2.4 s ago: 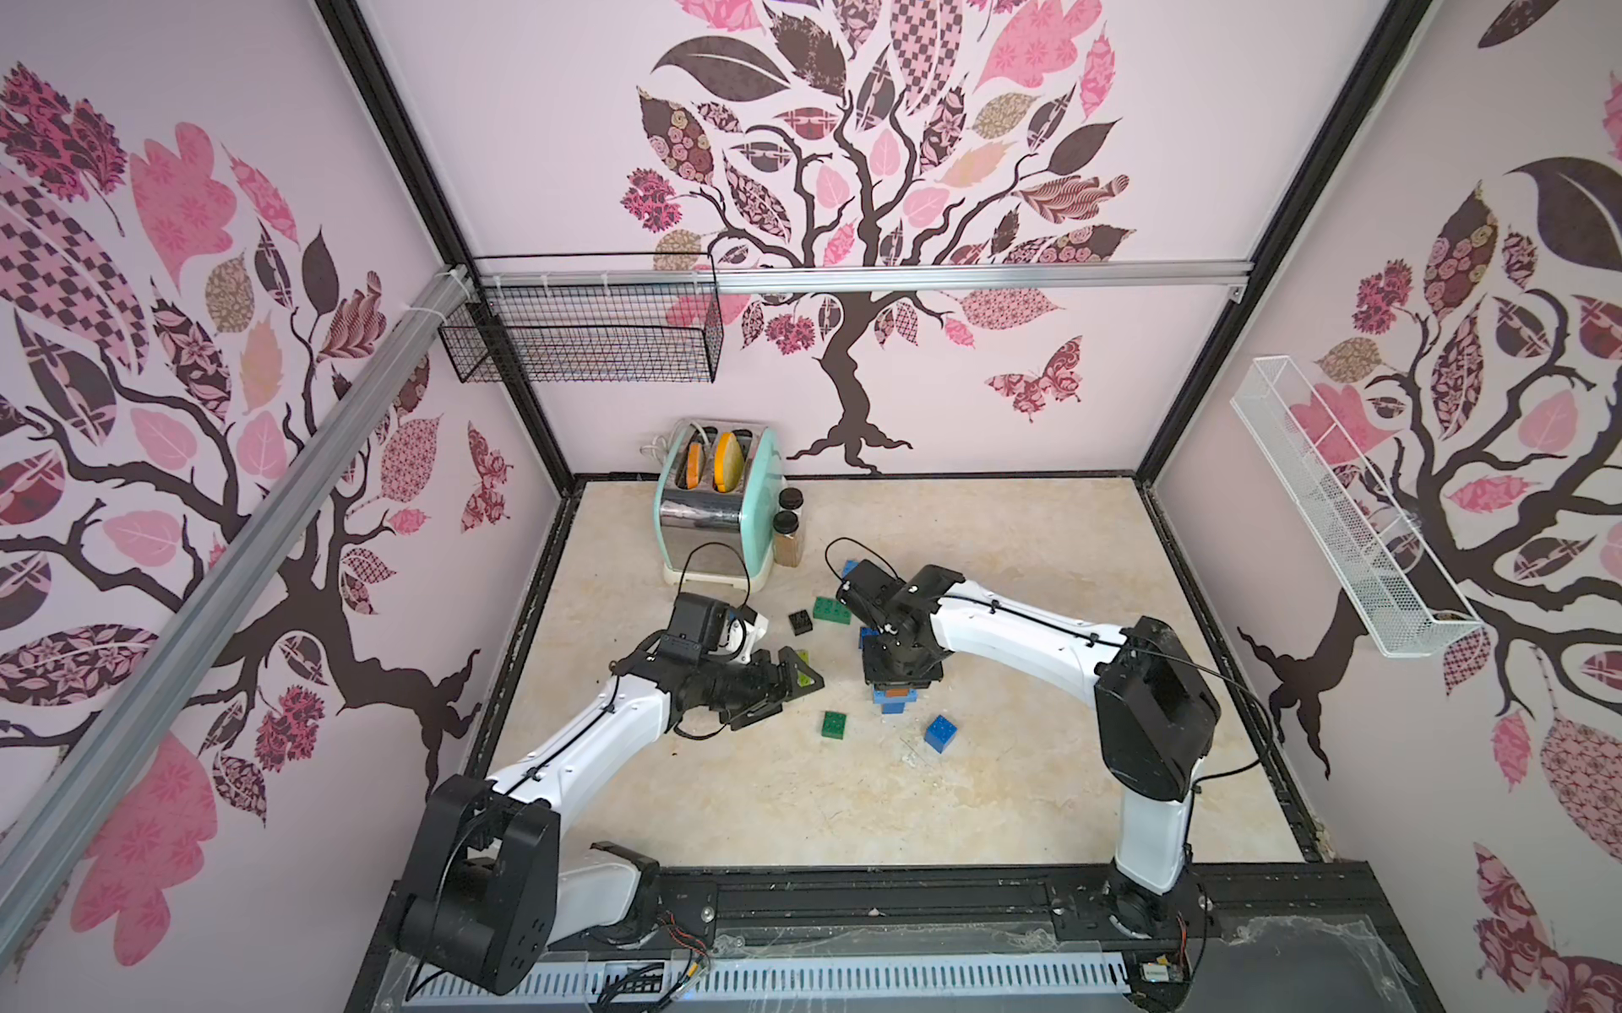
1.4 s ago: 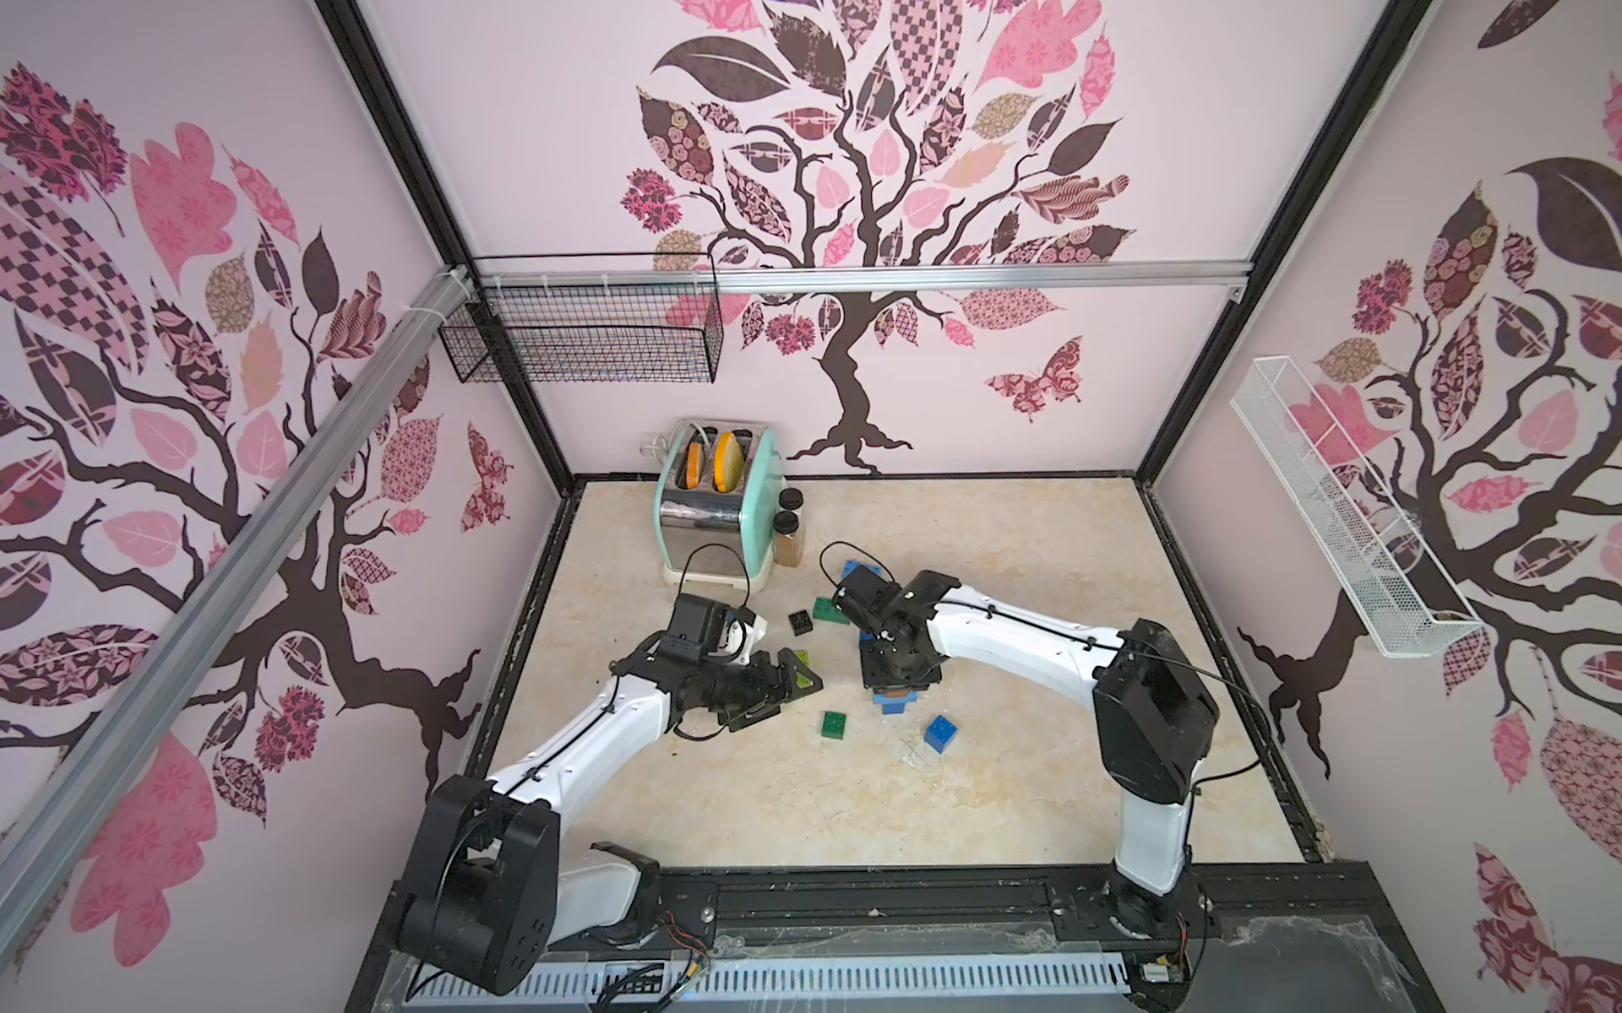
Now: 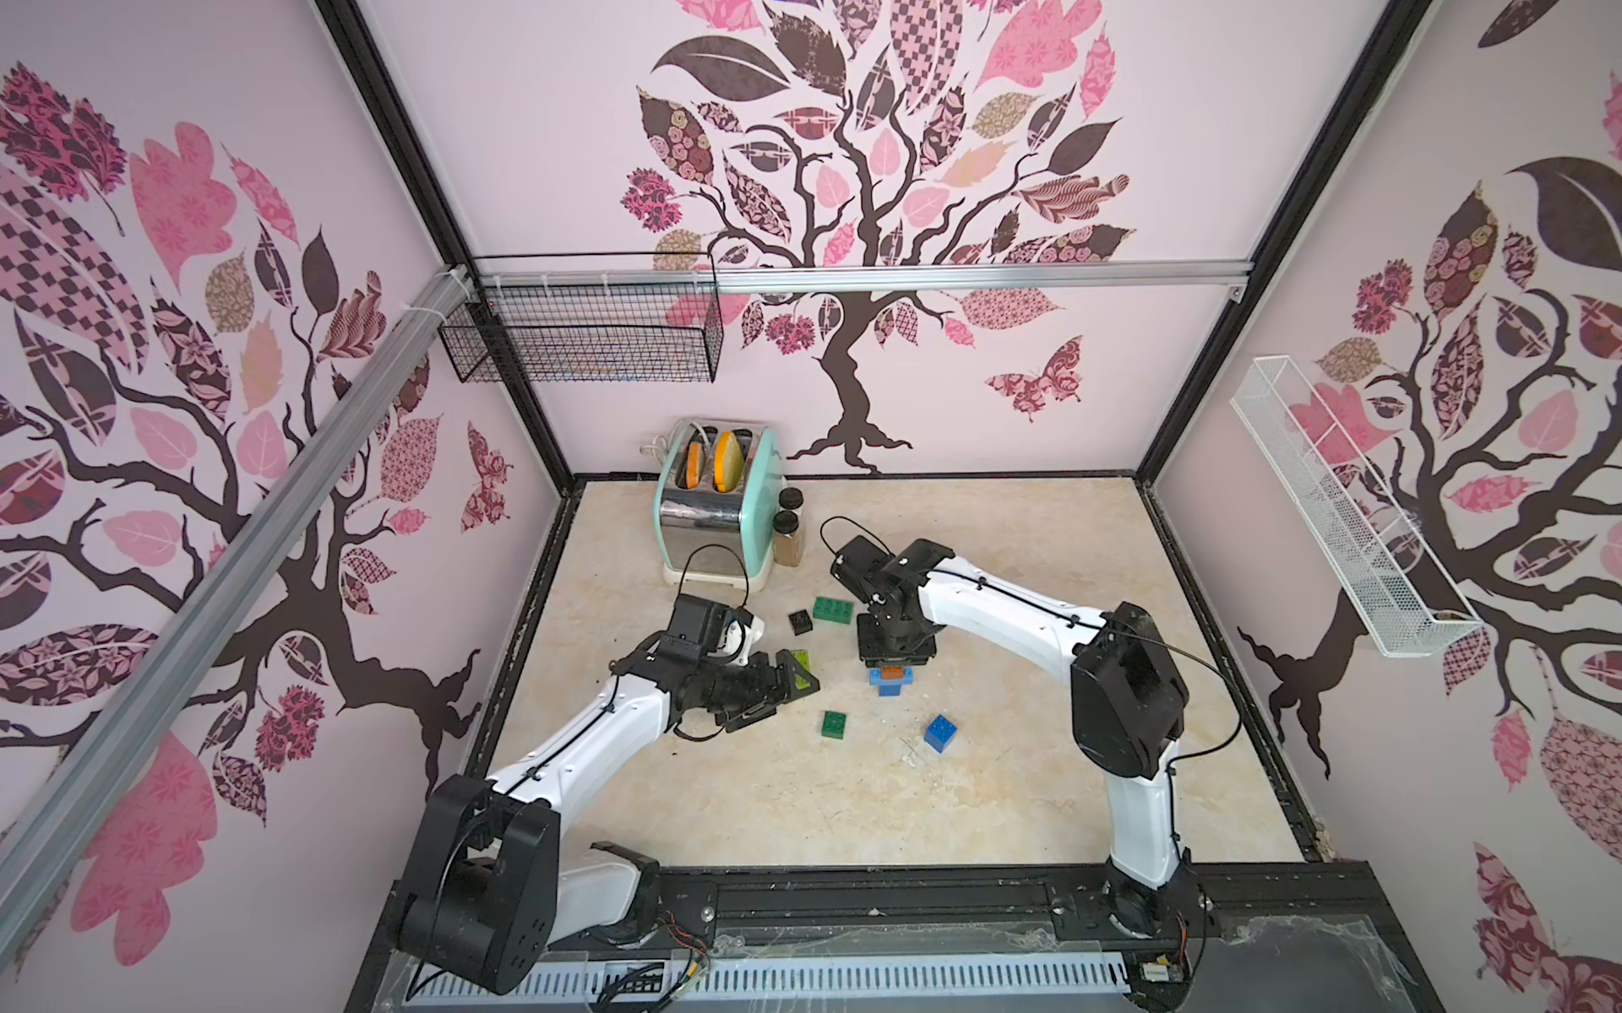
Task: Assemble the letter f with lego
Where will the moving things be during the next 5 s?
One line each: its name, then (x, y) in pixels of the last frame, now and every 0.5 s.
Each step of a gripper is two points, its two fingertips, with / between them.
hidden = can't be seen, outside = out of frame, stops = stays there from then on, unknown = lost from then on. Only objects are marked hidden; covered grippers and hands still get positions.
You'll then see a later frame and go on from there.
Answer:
dark blue square brick: hidden hidden (869, 638) (869, 638) (869, 636) (869, 628) (869, 619) (875, 625) (884, 641) (892, 656) (896, 665)
robot's right gripper: (877, 660)/(903, 659) (848, 628)/(886, 628) (848, 639)/(883, 640) (852, 636)/(880, 637) (856, 639)/(880, 640) (860, 637)/(882, 637) (862, 630)/(880, 630) (862, 589)/(881, 589) (885, 627)/(905, 627) (877, 655)/(898, 655) (880, 661)/(900, 661)

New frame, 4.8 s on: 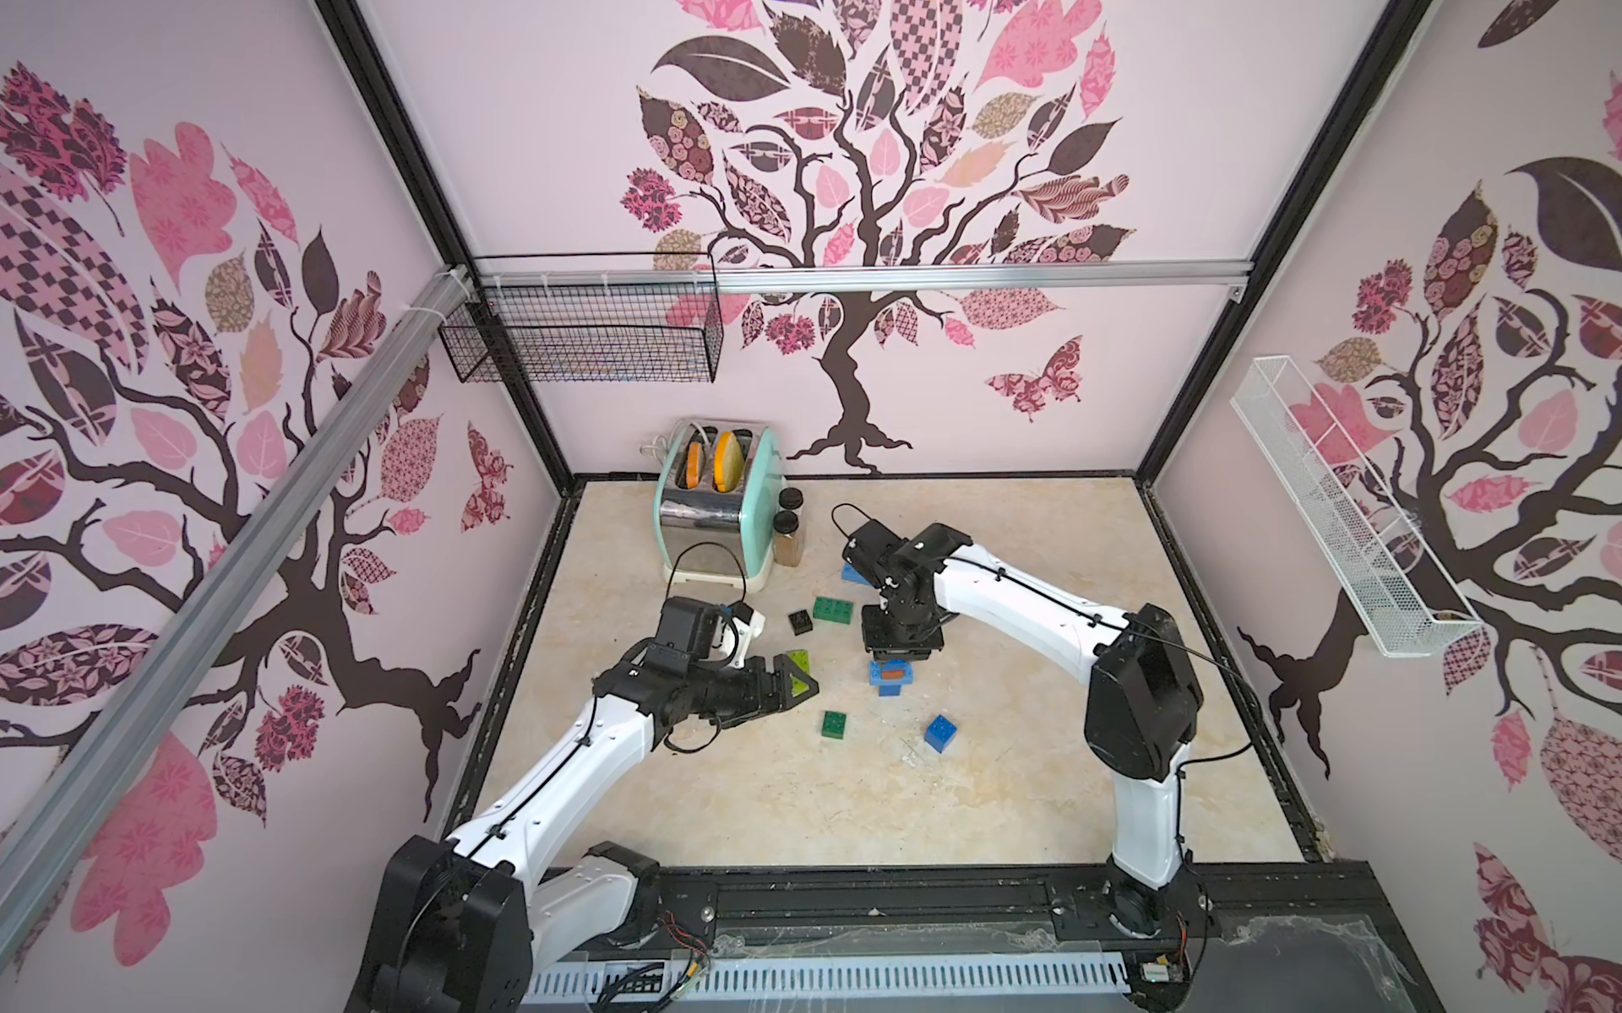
robot's left gripper: (775, 704)/(817, 690) (772, 705)/(815, 691) (770, 704)/(814, 691) (770, 703)/(813, 690) (770, 703)/(814, 691) (770, 705)/(815, 693) (770, 705)/(814, 693) (770, 705)/(814, 693) (769, 705)/(814, 693) (763, 694)/(810, 681) (810, 594)/(862, 582)
robot's right gripper: (879, 659)/(899, 658) (881, 662)/(901, 661) (881, 663)/(901, 662) (880, 664)/(901, 663) (880, 665)/(900, 664) (880, 664)/(901, 664) (879, 663)/(901, 664) (877, 663)/(900, 664) (875, 661)/(903, 662) (873, 639)/(915, 642) (919, 614)/(984, 625)

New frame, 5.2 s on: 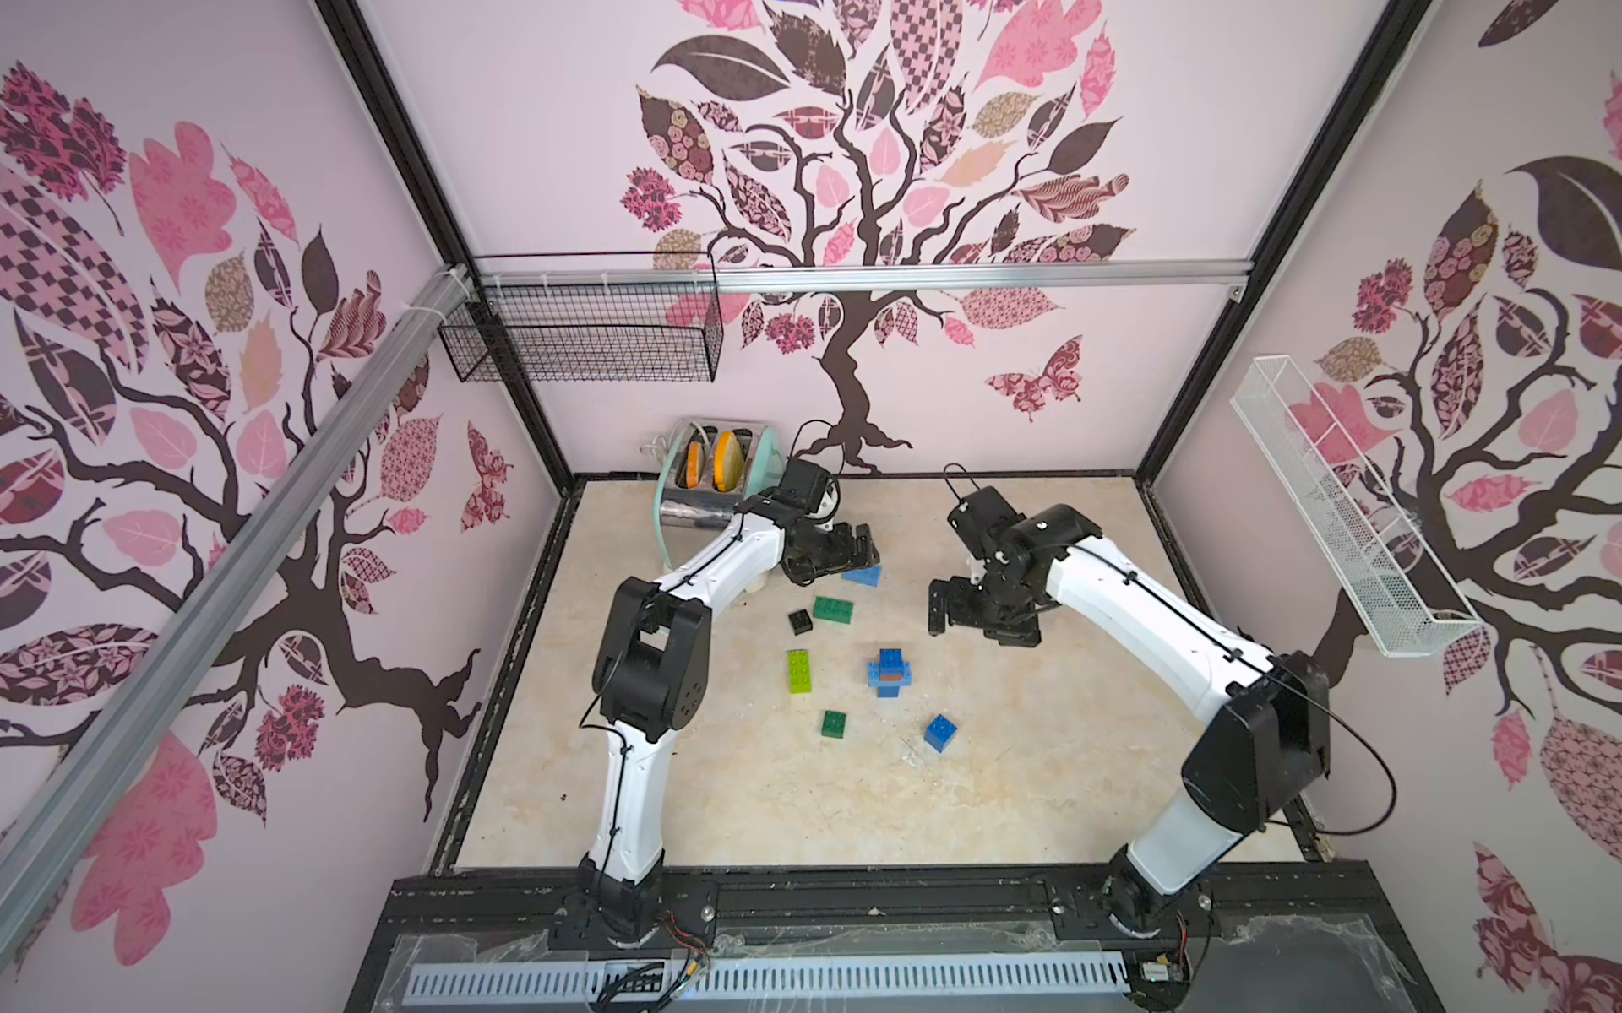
long light blue brick: (862, 572) (869, 576) (876, 581) (884, 585) (931, 602) (933, 601) (935, 603) (937, 606) stops
robot's left gripper: (824, 568)/(874, 556) (832, 549)/(876, 538) (851, 556)/(893, 548) (876, 576)/(916, 570) (921, 587)/(958, 580) (817, 585)/(857, 566) (781, 658)/(828, 638) (778, 663)/(826, 643) (778, 668)/(826, 649) (772, 683)/(824, 664) (769, 690)/(821, 671)
robot's right gripper: (931, 631)/(996, 641) (943, 645)/(1010, 654) (956, 655)/(1023, 663) (954, 650)/(1018, 660) (964, 641)/(1028, 657) (909, 592)/(960, 610) (866, 562)/(908, 580) (879, 571)/(925, 583) (902, 590)/(952, 600) (910, 596)/(965, 606) (918, 615)/(969, 623)

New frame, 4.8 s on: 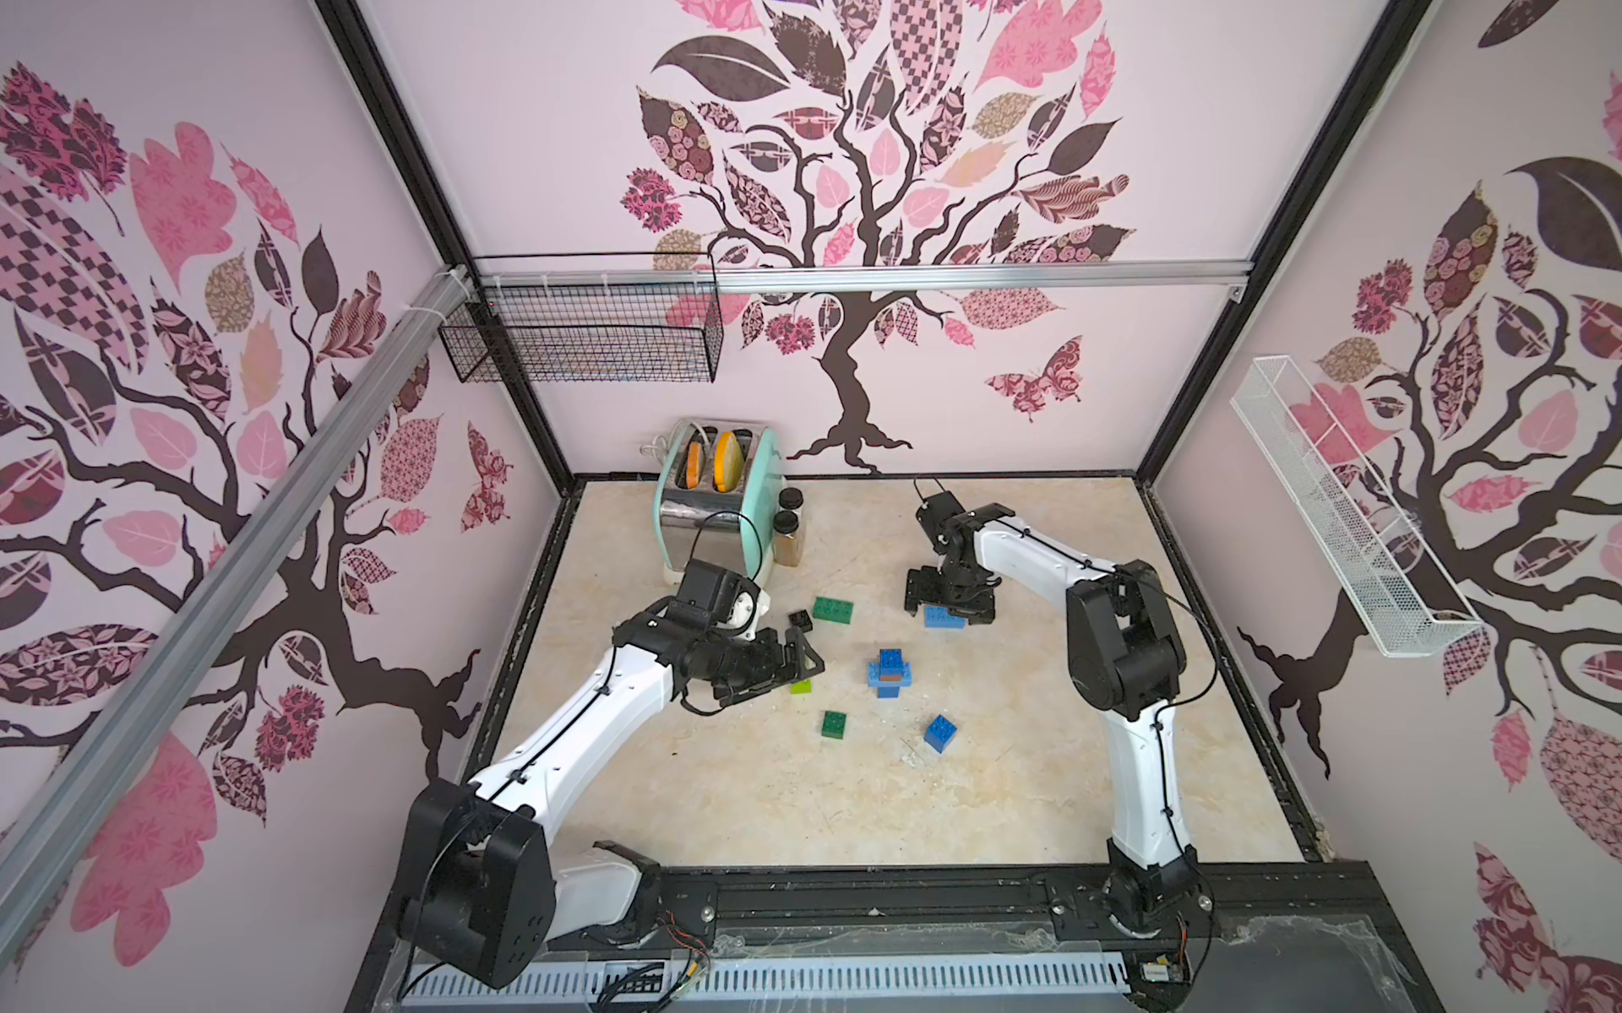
long light blue brick: (943, 615) (943, 615) (945, 615) (945, 615) (945, 615) (945, 615) (945, 612) (938, 601) (919, 630) (912, 664) (897, 666)
robot's left gripper: (770, 687)/(822, 668) (770, 692)/(822, 672) (771, 691)/(821, 671) (771, 690)/(821, 670) (769, 696)/(819, 675) (769, 700)/(818, 679) (768, 703)/(818, 681) (772, 702)/(821, 681) (794, 698)/(834, 674) (828, 700)/(856, 680) (839, 702)/(865, 684)
robot's right gripper: (914, 611)/(968, 620) (922, 616)/(966, 621) (925, 616)/(964, 619) (926, 615)/(964, 618) (925, 619)/(965, 620) (923, 619)/(966, 620) (923, 611)/(962, 613) (926, 611)/(963, 612) (891, 627)/(932, 625) (886, 665)/(927, 665) (879, 661)/(921, 662)

